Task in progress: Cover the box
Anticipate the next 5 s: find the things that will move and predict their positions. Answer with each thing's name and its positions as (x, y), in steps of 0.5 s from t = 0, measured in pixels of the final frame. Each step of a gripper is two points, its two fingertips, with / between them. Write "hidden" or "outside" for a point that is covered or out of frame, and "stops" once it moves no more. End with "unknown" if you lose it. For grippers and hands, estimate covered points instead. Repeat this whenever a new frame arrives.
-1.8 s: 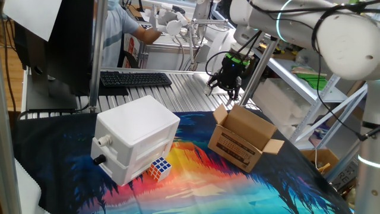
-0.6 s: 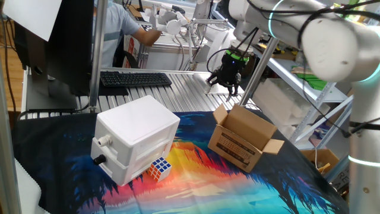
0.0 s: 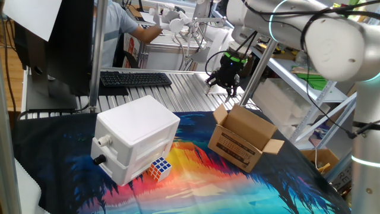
gripper: (208, 94)/(224, 102) (209, 95)/(222, 101) (210, 98)/(226, 106) (208, 99)/(223, 107) (206, 104)/(222, 113) (208, 107)/(221, 113) stops

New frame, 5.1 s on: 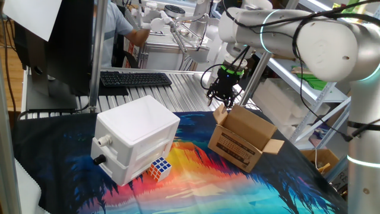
gripper: (209, 106)/(221, 112) (209, 106)/(221, 111) (211, 102)/(227, 109) (212, 102)/(228, 110) (216, 108)/(232, 116) (224, 110)/(240, 118) (227, 116)/(243, 124) (230, 118)/(247, 126) (231, 119)/(247, 127) (228, 122)/(244, 130) (228, 122)/(244, 130)

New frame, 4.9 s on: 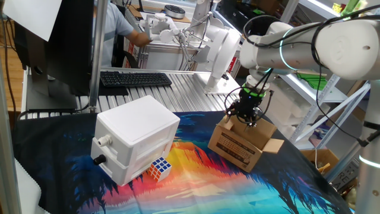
gripper: (228, 122)/(243, 131) (234, 118)/(250, 127) (231, 120)/(247, 128) (227, 123)/(242, 132) (233, 119)/(249, 128) (241, 123)/(257, 132) (241, 123)/(258, 131) (240, 122)/(259, 131) (241, 123)/(258, 132) (241, 123)/(258, 132) (243, 120)/(263, 129)

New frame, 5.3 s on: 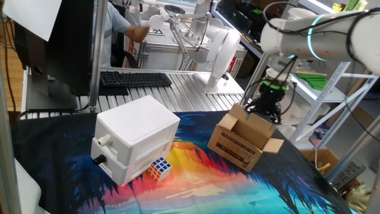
gripper: (251, 123)/(273, 132) (259, 128)/(282, 138) (264, 135)/(286, 147) (261, 136)/(281, 148) (257, 132)/(273, 142) (250, 129)/(266, 139) (247, 126)/(264, 136) (244, 130)/(260, 139) (243, 135)/(259, 145) (243, 130)/(259, 140) (244, 129)/(260, 139)

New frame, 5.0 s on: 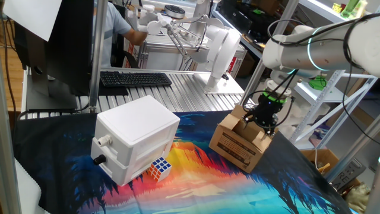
gripper: (245, 130)/(261, 139) (244, 130)/(261, 140) (244, 130)/(261, 139) (243, 131)/(261, 139) (243, 130)/(261, 138) (243, 132)/(261, 138) (244, 133)/(260, 135) (244, 134)/(259, 135) (235, 131)/(250, 134) (230, 132)/(248, 135) (230, 134)/(247, 134)

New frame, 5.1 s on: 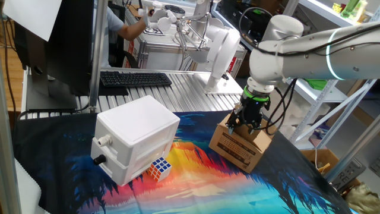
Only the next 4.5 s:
gripper: (230, 134)/(247, 134) (231, 134)/(247, 132) (230, 135)/(246, 132) (231, 132)/(246, 128) (232, 132)/(248, 128) (233, 132)/(248, 127) (237, 133)/(244, 130) stops

